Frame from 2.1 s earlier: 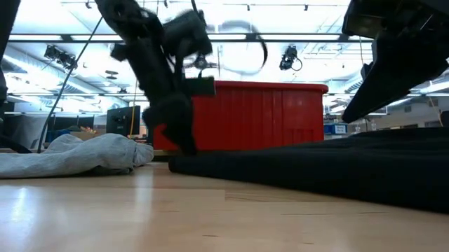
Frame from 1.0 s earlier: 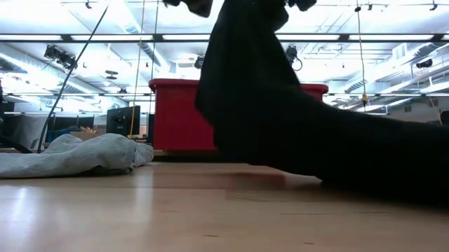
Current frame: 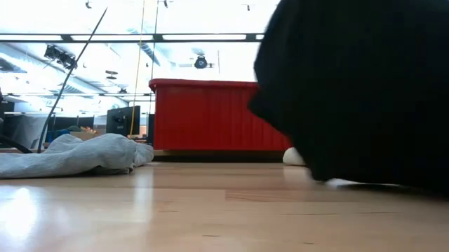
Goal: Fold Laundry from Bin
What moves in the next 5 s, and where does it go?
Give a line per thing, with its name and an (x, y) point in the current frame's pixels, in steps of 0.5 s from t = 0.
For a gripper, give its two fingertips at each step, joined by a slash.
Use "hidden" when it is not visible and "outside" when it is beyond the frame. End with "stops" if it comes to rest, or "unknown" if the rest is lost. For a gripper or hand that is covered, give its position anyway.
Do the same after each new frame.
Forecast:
black T-shirt: (365, 84) (361, 89) (358, 93) (354, 98) (354, 123) (353, 143) (346, 139) (332, 128) (289, 123) (250, 127) (241, 134)
robot's left gripper: outside (251, 37)/(250, 24) (271, 5)/outside outside outside outside outside outside (68, 9)/(64, 5) outside outside
robot's right gripper: outside outside outside outside outside outside outside outside (252, 48)/(241, 56) (270, 91)/(256, 95) (274, 123)/(260, 125)

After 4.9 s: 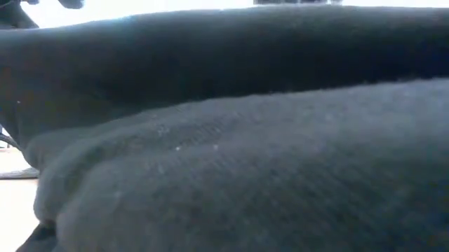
black T-shirt: (242, 133) (239, 136) (210, 111) (243, 83) (242, 92) (230, 111) (214, 124) (203, 130) (208, 129) (231, 114) (263, 67)
robot's left gripper: outside outside (143, 2)/(143, 2) outside outside (133, 4)/(132, 4) (116, 6)/(116, 6) (116, 6)/(115, 5) (116, 6)/(115, 6) outside outside
robot's right gripper: (273, 120)/(260, 121) (284, 132)/(283, 132) outside outside outside (323, 62)/(316, 67) (356, 102)/(338, 107) (336, 136)/(316, 148) (332, 143)/(308, 151) (389, 134)/(387, 135) outside

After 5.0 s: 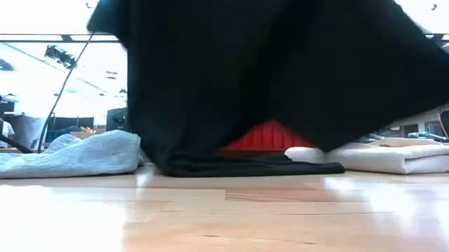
black T-shirt: (263, 67) (196, 52) (256, 63) (268, 46) (270, 54) (270, 67) hidden hidden (246, 130) (262, 141) (271, 153)

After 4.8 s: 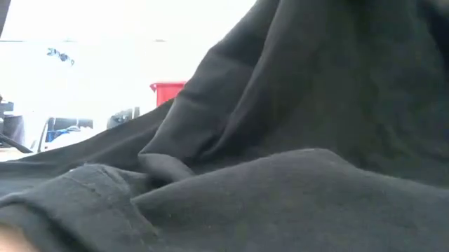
black T-shirt: (274, 150) (267, 157) (251, 166) (244, 173) (241, 176) (235, 182) (235, 183) (235, 188) stops
robot's left gripper: outside outside outside (248, 29)/(247, 29) (220, 55)/(220, 55) (208, 68)/(209, 68) (200, 68)/(207, 68) (186, 71)/(185, 66) (110, 111)/(91, 97) (33, 118)/outside outside
robot's right gripper: outside outside outside (349, 57)/(349, 58) (308, 76)/(308, 76) (293, 91)/(294, 90) (307, 95)/(312, 89) (353, 85)/(357, 80) (291, 75)/(300, 76) (265, 79)/(274, 86) (283, 42)/(286, 61)

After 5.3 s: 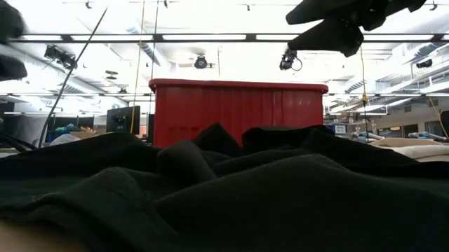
black T-shirt: (235, 190) (235, 190) (235, 190) (217, 180) (214, 172) (212, 164) (213, 161) (218, 160) (258, 146) (319, 124) (351, 120)
robot's left gripper: outside outside outside (49, 56)/(48, 56) (145, 40)/(144, 40) (169, 6)/(169, 6) outside outside outside outside (167, 124)/(159, 133)
robot's right gripper: (287, 24)/(289, 48) (287, 15)/(289, 42) (290, 14)/(291, 41) outside/(284, 8) outside outside (165, 8)/(212, 17) (167, 8)/(199, 15) outside outside outside

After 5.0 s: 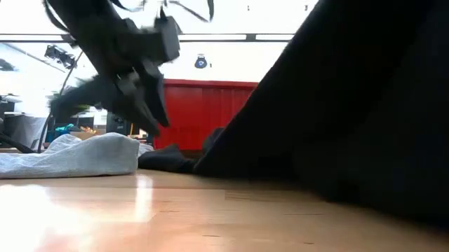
black T-shirt: (351, 120) (354, 125) (351, 122) (322, 98) (310, 75) (293, 84) (235, 119) (256, 122) (281, 102) (265, 84) (250, 66)
robot's left gripper: (167, 124)/(159, 133) (171, 151)/(161, 157) (162, 166)/(156, 171) (180, 79)/(180, 79) outside outside outside outside outside outside outside

